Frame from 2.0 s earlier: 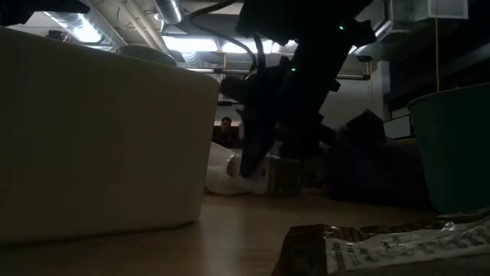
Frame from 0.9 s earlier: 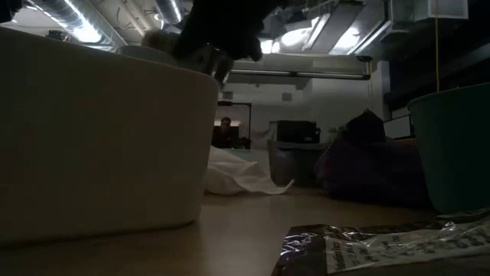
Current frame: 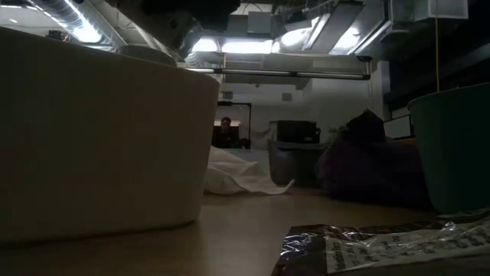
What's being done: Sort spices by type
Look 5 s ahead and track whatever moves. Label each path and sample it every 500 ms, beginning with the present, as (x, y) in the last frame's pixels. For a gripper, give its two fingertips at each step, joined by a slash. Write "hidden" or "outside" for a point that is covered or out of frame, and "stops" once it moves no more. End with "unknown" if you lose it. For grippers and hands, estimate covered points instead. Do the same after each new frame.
glass spice jar with white label: (155, 22) (153, 10) (155, 7) (161, 5) hidden hidden hidden hidden hidden hidden hidden
left gripper: outside outside outside outside outside outside outside (96, 88)/(77, 92) (92, 68)/(73, 67) (87, 48)/(70, 42) outside
right gripper: (143, 11)/(162, 23) (146, 0)/(161, 10) (147, 0)/(162, 8) (161, 0)/(173, 6) (217, 0)/(214, 15) (246, 1)/(234, 20) (251, 2)/(239, 23) (256, 4)/(244, 26) outside outside outside

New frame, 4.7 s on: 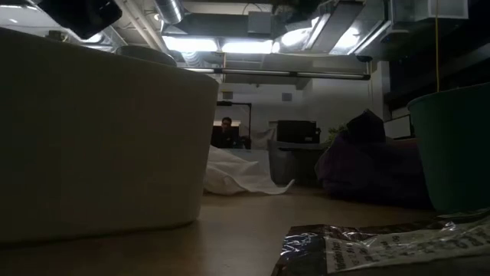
brown plastic spice packet: (394, 251) (394, 251) (394, 251) (394, 251) (394, 251) (386, 249) (377, 240) (379, 204) (374, 85) (369, 20) (343, 11)

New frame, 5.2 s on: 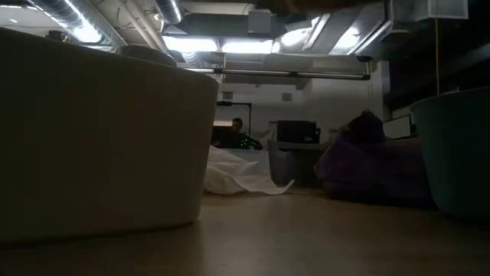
brown plastic spice packet: (314, 3) hidden hidden hidden hidden hidden hidden (241, 19) (269, 62) (298, 105) (300, 125)

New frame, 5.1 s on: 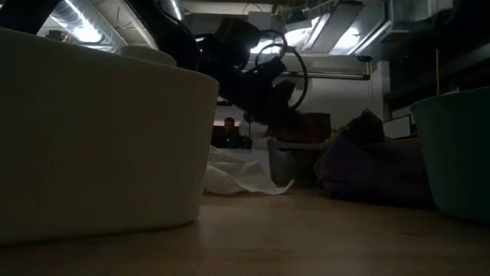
brown plastic spice packet: (299, 128) (297, 133) (301, 142) (302, 153) stops
left gripper: (306, 132)/(306, 127) (301, 137)/(306, 124) (302, 109)/(315, 99) (284, 68)/(294, 57) (217, 41)/(224, 30) (151, 71)/(159, 62) (121, 98)/(130, 90) (109, 100)/(119, 92) (111, 105)/(121, 97) (115, 115)/(125, 107) (115, 116)/(125, 108)
right gripper: outside outside (440, 32)/(408, 27) (437, 29)/(409, 6) (437, 26)/(413, 3) (438, 20)/(423, 1) (441, 19)/(429, 0) (429, 32)/(397, 9) (426, 76)/(396, 61) (429, 103)/(402, 100) (432, 107)/(407, 103)

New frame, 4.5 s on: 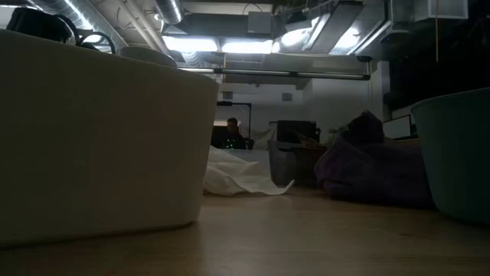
right gripper: (429, 103)/(402, 100) (432, 107)/(407, 103) (436, 110)/(412, 107) (436, 111)/(413, 107) (436, 111)/(413, 107) (436, 111)/(413, 107) (423, 93)/(390, 84) (416, 89)/(381, 78) (414, 94)/(381, 84) stops

